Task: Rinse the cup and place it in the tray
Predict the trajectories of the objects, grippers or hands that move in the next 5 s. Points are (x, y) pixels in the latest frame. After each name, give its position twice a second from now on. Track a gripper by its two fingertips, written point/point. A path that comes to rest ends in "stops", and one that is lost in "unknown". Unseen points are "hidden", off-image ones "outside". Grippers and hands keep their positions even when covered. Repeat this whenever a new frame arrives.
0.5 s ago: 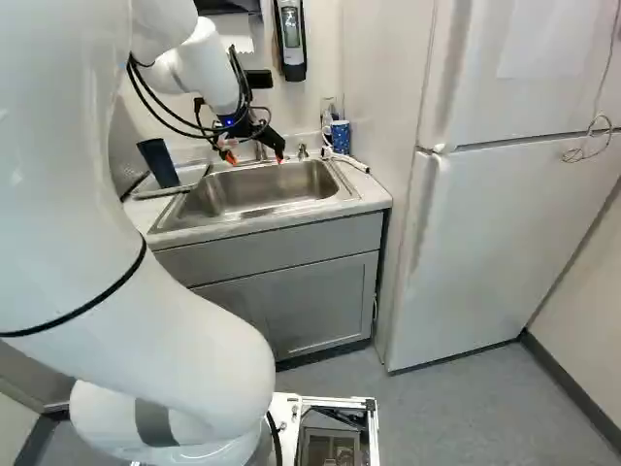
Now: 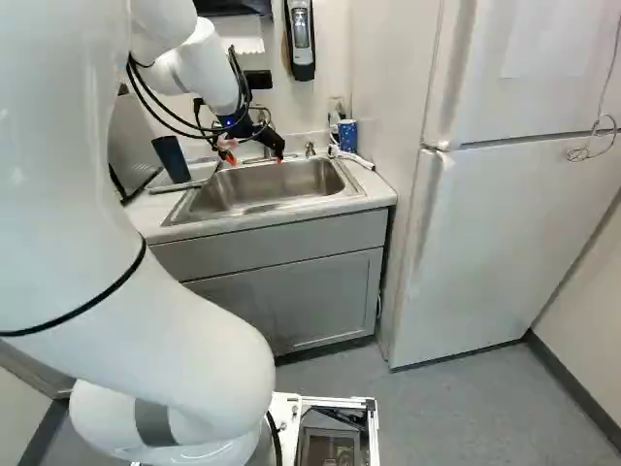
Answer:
black gripper with orange fingertips: (235, 164)/(279, 162) (235, 164)/(279, 162) (235, 164)/(279, 163) (235, 164)/(280, 163) (235, 165)/(280, 163) (235, 164)/(280, 163) (235, 164)/(280, 163) (235, 164)/(280, 163) (236, 165)/(280, 164) (238, 170)/(282, 169) (242, 177)/(284, 176)

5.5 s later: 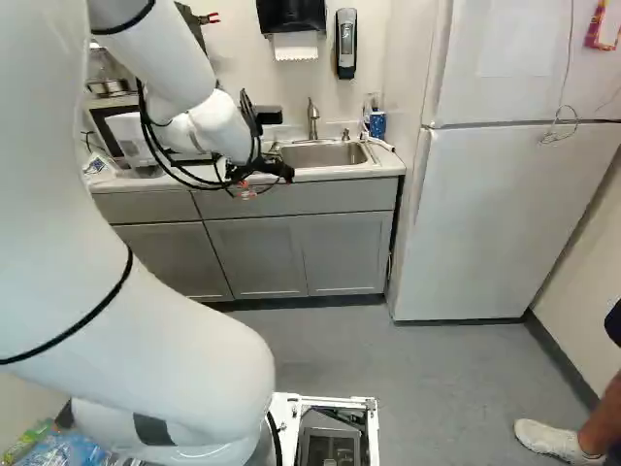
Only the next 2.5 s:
black gripper with orange fingertips: (247, 185)/(288, 183) (256, 196)/(296, 194) (261, 206)/(300, 203) (265, 216)/(305, 213) (268, 223)/(307, 220) (270, 225)/(308, 222)

